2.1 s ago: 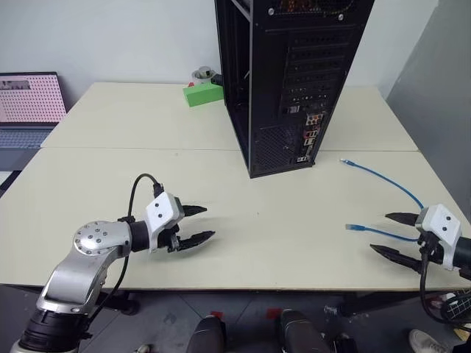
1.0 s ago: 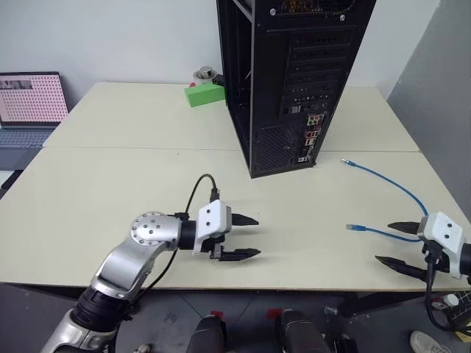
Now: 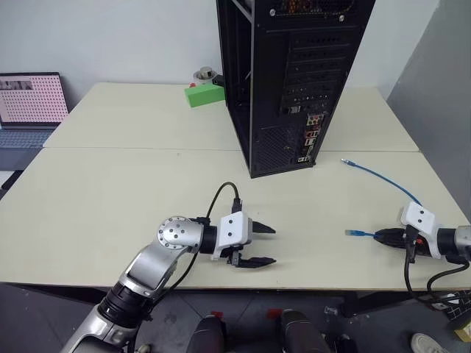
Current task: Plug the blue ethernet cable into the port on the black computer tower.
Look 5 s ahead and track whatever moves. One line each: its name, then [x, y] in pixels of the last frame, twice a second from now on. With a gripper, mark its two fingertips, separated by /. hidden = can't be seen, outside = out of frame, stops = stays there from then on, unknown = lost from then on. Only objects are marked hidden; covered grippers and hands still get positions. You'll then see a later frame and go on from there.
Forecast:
blue ethernet cable: [392, 204] [376, 204] [356, 205] [341, 205] [338, 210] [336, 216] [334, 216] [334, 217] [337, 214] [344, 202] [349, 188]
left gripper: [276, 232]/[277, 260] [278, 228]/[278, 250] [278, 226]/[278, 238] [278, 224]/[278, 229] [276, 227]/[274, 234] [274, 231]/[270, 239] [273, 227]/[269, 236] [273, 226]/[269, 235] [270, 217]/[270, 230] [264, 190]/[275, 212] [270, 171]/[289, 191]
right gripper: [375, 233]/[373, 238] [351, 230]/[350, 234] [323, 227]/[322, 231] [300, 224]/[300, 229] [295, 222]/[294, 231] [289, 220]/[287, 232] [282, 226]/[279, 240] [279, 230]/[275, 242] [285, 220]/[282, 226] [301, 186]/[299, 190] [318, 149]/[315, 153]

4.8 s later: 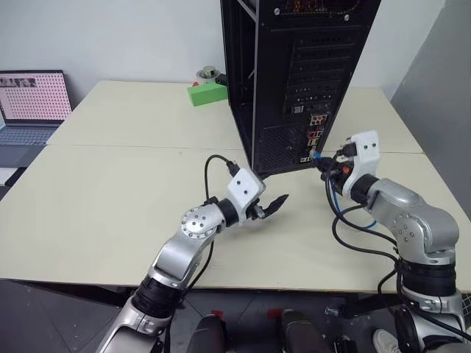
blue ethernet cable: [349, 191] [349, 184] [351, 183] [352, 183] [354, 184] [353, 183] [351, 182] stops
right gripper: [316, 157]/[313, 161] [319, 140]/[315, 144] [314, 138]/[311, 141] [316, 138]/[313, 142] [318, 139]/[314, 142] [317, 138]/[313, 142] [315, 137]/[311, 140] [315, 137]/[311, 140] [314, 137]/[311, 140] [313, 137]/[309, 140] [314, 136]/[306, 140]

